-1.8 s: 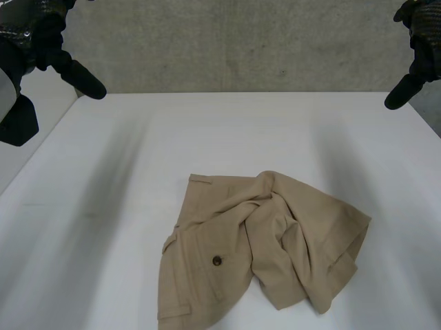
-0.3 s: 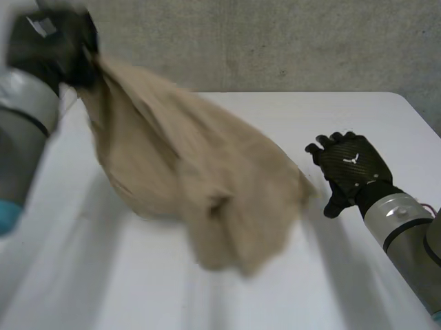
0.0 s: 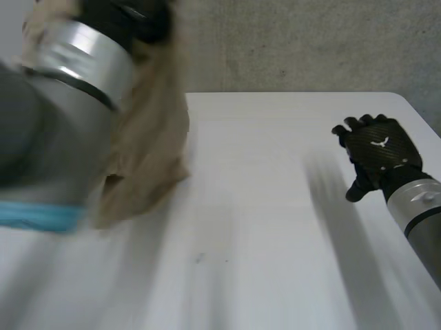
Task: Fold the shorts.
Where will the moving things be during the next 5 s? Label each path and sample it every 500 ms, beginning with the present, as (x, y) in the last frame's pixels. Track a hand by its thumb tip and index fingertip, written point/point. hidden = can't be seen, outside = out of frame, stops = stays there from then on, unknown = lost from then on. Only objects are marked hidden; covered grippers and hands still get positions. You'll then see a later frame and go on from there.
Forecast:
khaki shorts: (127, 120) (151, 164) (175, 208) (185, 227) (158, 172) (115, 94) (137, 112) (161, 124) (190, 127) (192, 145) (187, 170)
left robot hand: (157, 33)/(162, 14) (133, 114)/(138, 79) (110, 194)/(115, 144) (102, 222)/(107, 182) (105, 214)/(110, 192) (107, 43)/(112, 17) (131, 32)/(136, 12) (156, 24)/(160, 8) (165, 36)/(167, 16) (168, 57)/(175, 34) (161, 81)/(168, 58)
right robot hand: (351, 197)/(335, 131) (321, 202)/(301, 146) (290, 206)/(268, 161) (271, 202)/(251, 171) (280, 125)/(265, 112) (286, 94)/(273, 51) (222, 180)/(215, 121) (173, 229)/(172, 170) (206, 209)/(206, 158) (219, 200)/(217, 149) (205, 233)/(209, 180)

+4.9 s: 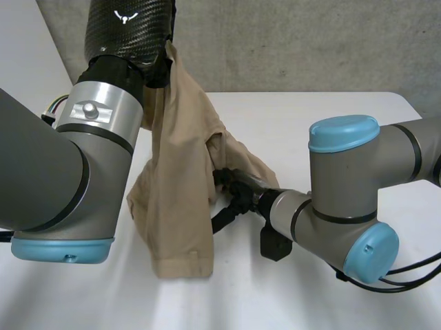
khaki shorts: (189, 168) (172, 175) (155, 182) (166, 184) (178, 185) (185, 172) (235, 184) (243, 96) (241, 101) (241, 136) (241, 172)
left robot hand: (162, 81)/(170, 58) (154, 78)/(162, 55) (147, 76)/(155, 52) (133, 99)/(140, 77) (119, 122)/(125, 101) (107, 133)/(112, 111) (105, 150)/(116, 118) (120, 59)/(125, 36) (130, 78)/(133, 50) (137, 130)/(142, 95) (144, 182)/(150, 139)
right robot hand: (208, 230)/(212, 177) (189, 247)/(191, 195) (170, 265)/(169, 213) (198, 253)/(198, 200) (225, 241)/(227, 188) (245, 192)/(249, 159) (315, 146)/(299, 120) (331, 46)/(320, 25) (330, 72)/(320, 45) (330, 135)/(316, 97) (329, 198)/(313, 148)

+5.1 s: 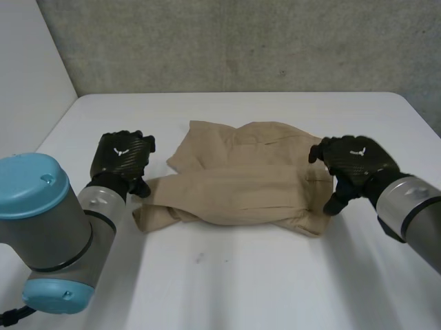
khaki shorts: (241, 179) (240, 177) (240, 176) (240, 177) (240, 177) (240, 177) (240, 177) (241, 177) (242, 176) (242, 149) (227, 124)
left robot hand: (145, 192)/(152, 148) (143, 198)/(150, 155) (141, 204)/(147, 162) (141, 208)/(147, 166) (141, 210)/(147, 168) (141, 210)/(147, 168) (141, 210)/(148, 168) (144, 209)/(153, 167) (152, 211)/(161, 178) (139, 158)/(148, 133) (105, 44)/(106, 16)
right robot hand: (329, 210)/(312, 159) (324, 205)/(311, 172) (319, 200)/(311, 184) (311, 207)/(302, 181) (305, 214)/(295, 190) (307, 204)/(300, 185) (300, 206)/(294, 182) (297, 196)/(292, 177) (300, 184)/(295, 172) (316, 140)/(311, 127) (351, 52)/(350, 38)

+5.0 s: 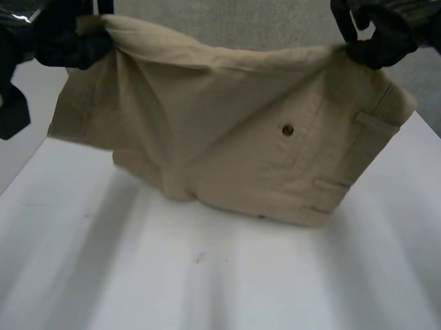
khaki shorts: (227, 124) (207, 210) (207, 210) (233, 89) (227, 31) (225, 143) (228, 225) (233, 247) stops
left robot hand: (105, 44)/(106, 16) (156, 122)/(161, 106) (143, 128)/(150, 111) outside (112, 31)/(121, 10) (124, 187)/(136, 165) (128, 300)/(143, 281) (131, 280)/(149, 250) (157, 202)/(179, 157) (173, 195)/(196, 167) (161, 191)/(180, 166)
right robot hand: (351, 52)/(350, 38) (306, 138)/(298, 122) (296, 203)/(281, 169) outside (332, 36)/(324, 14) (330, 172)/(313, 152) (326, 285)/(307, 266) (330, 323)/(306, 303) (337, 311)/(301, 284) (334, 307)/(300, 280) (334, 306)/(300, 280)

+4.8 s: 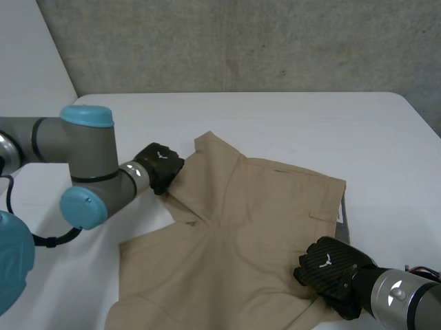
khaki shorts: (231, 247) (231, 247) (230, 247) (229, 246) (228, 243) (229, 235) (232, 231) (232, 229) (232, 228) (231, 226) (232, 221)
left robot hand: (161, 191)/(179, 169) (162, 190)/(182, 161) (157, 190)/(178, 160) (144, 193)/(164, 165) (134, 200)/(160, 153) (145, 273)/(171, 213) (168, 313)/(190, 263) (181, 314)/(199, 273) (187, 317)/(205, 277) (193, 320)/(210, 281) (183, 299)/(195, 265)
right robot hand: (334, 307)/(300, 280) (333, 305)/(300, 278) (332, 303)/(299, 277) (330, 298)/(299, 271) (325, 273)/(300, 246) (312, 230)/(301, 211) (308, 207)/(303, 193) (308, 202)/(304, 188) stops

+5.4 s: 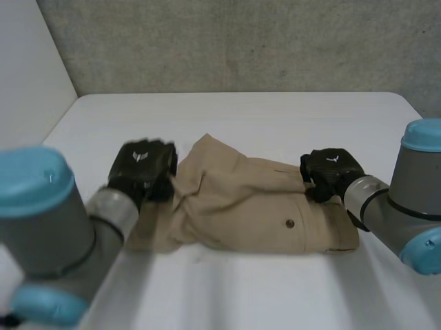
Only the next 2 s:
khaki shorts: (238, 205) (248, 190) (252, 184) (251, 184) (248, 181)
left robot hand: (167, 195)/(173, 173) (195, 161)/(207, 118) (198, 130)/(215, 72) (192, 158)/(211, 112) (180, 139)/(192, 100)
right robot hand: (311, 195)/(306, 179) (324, 178)/(317, 138) (333, 160)/(327, 102) (327, 219)/(311, 162) (327, 218)/(311, 161)

